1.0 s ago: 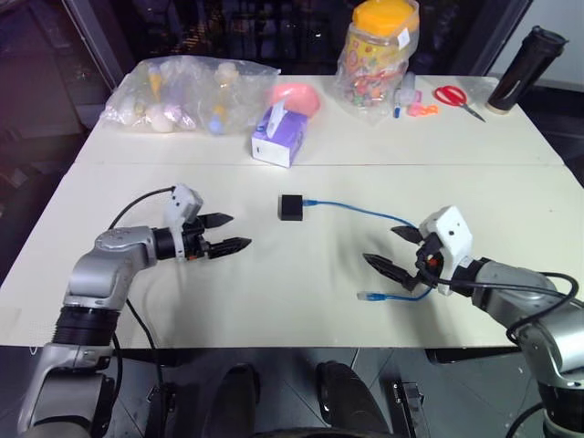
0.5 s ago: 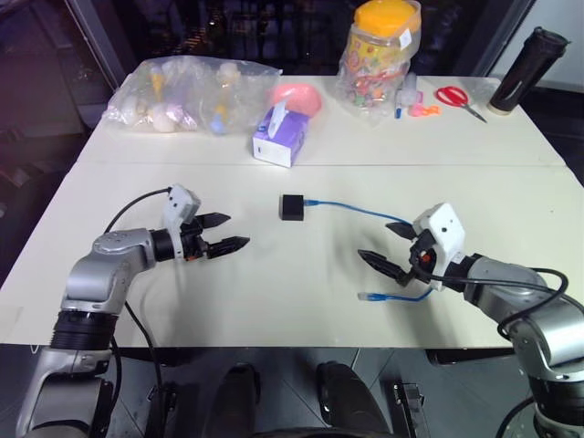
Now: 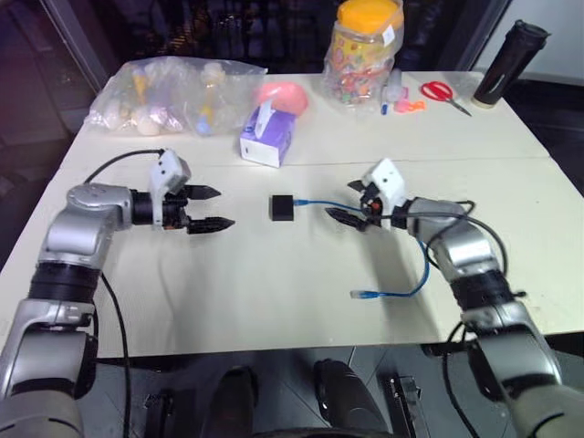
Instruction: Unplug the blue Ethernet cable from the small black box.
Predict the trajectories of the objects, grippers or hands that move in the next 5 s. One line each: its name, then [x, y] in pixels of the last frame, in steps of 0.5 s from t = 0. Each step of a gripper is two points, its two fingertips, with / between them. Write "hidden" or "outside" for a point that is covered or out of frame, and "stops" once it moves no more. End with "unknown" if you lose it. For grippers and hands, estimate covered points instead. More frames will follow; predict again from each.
small black box: [282, 208] [274, 209] [294, 169] [293, 143] [295, 143] [296, 145] [302, 150] [309, 156] stops
blue Ethernet cable: [382, 245] [378, 245] [386, 230] [385, 213] [388, 210] [384, 208] [389, 207] [403, 209] [412, 216] [417, 223] [409, 218]
left gripper: [222, 193]/[235, 223] [207, 207]/[224, 232] [218, 177]/[234, 194] [261, 146]/[270, 154] [288, 141]/[293, 148] [296, 142]/[300, 147] [301, 147]/[306, 151] [314, 153]/[320, 157] stops
right gripper: [347, 184]/[324, 209] [299, 194]/[288, 212] [318, 158]/[317, 167] [321, 131]/[321, 139] [326, 129]/[325, 139] [338, 133]/[321, 152] [352, 151]/[323, 157] [353, 154]/[326, 151] [346, 153]/[327, 148] [337, 150]/[329, 145] [337, 147]/[327, 144]

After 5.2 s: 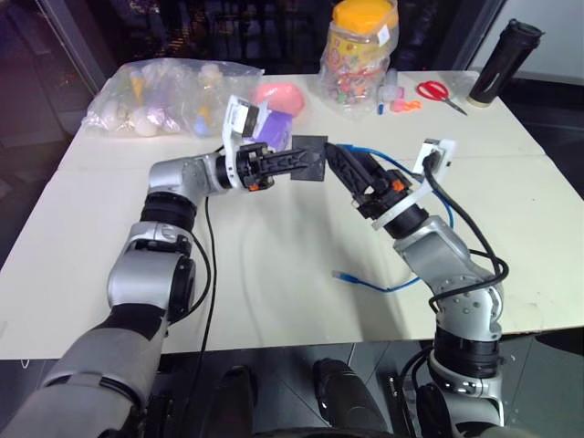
small black box: [308, 158] [310, 164] [313, 162] [311, 160] [308, 159] [319, 159] [321, 163] [296, 149] [296, 151] [322, 174] [317, 191]
blue Ethernet cable: [406, 215] [408, 219] [415, 220] [409, 214] [401, 205] [409, 206] [419, 211] [442, 228] [449, 249] [433, 260] [428, 255]
left gripper: [314, 153]/[320, 157] [314, 159]/[321, 163] [318, 157]/[324, 160] [316, 155]/[323, 158] [314, 153]/[320, 156] [324, 154]/[330, 156] [326, 157]/[332, 159] [301, 143]/[307, 145] [302, 148]/[307, 147] [325, 172]/[331, 172] [316, 183]/[326, 192]
right gripper: [338, 146]/[326, 143] [337, 149]/[331, 142] [340, 147]/[336, 139] [349, 145]/[346, 135] [360, 142]/[357, 131] [348, 145]/[342, 137] [346, 147]/[342, 138] [390, 151]/[389, 141] [417, 170]/[418, 162] [401, 210]/[389, 209] [385, 229]/[355, 235]

